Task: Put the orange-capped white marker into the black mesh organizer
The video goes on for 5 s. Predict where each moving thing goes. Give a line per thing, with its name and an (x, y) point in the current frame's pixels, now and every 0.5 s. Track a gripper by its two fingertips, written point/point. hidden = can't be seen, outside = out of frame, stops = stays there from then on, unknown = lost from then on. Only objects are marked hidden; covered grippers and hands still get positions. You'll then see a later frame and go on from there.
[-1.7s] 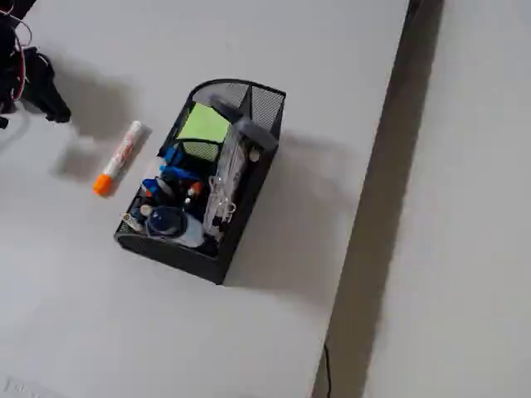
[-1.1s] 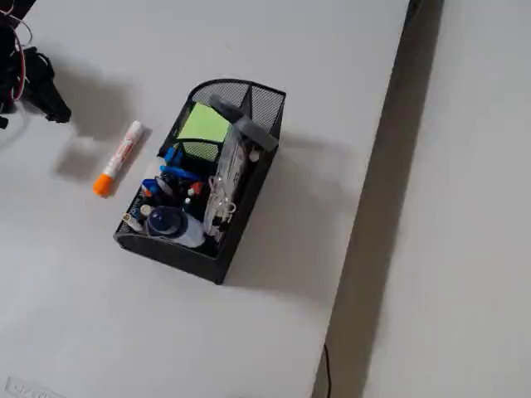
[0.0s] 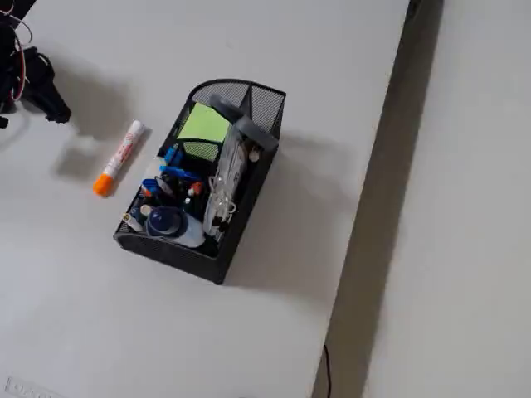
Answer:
orange-capped white marker: (118, 159) (118, 159) (118, 159) (118, 159) (114, 156) (109, 151) (122, 146) (148, 142) (173, 137) (180, 144) (181, 149)
black robot gripper: (68, 119)/(61, 121) (73, 114)/(66, 117) (89, 121)/(75, 122) (112, 137)/(88, 133) (118, 145)/(93, 140) (119, 151)/(97, 147) (135, 149)/(116, 150) (160, 141)/(144, 151) (185, 133)/(172, 152) (198, 117)/(183, 160) (166, 108)/(152, 149)

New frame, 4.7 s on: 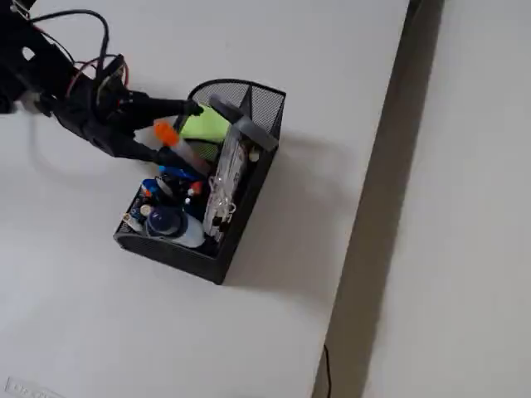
black robot gripper: (202, 109)/(185, 164) (143, 106)/(131, 140) (83, 103)/(76, 115) (62, 106)/(56, 110) (65, 114)/(59, 117) (68, 119)/(61, 123) stops

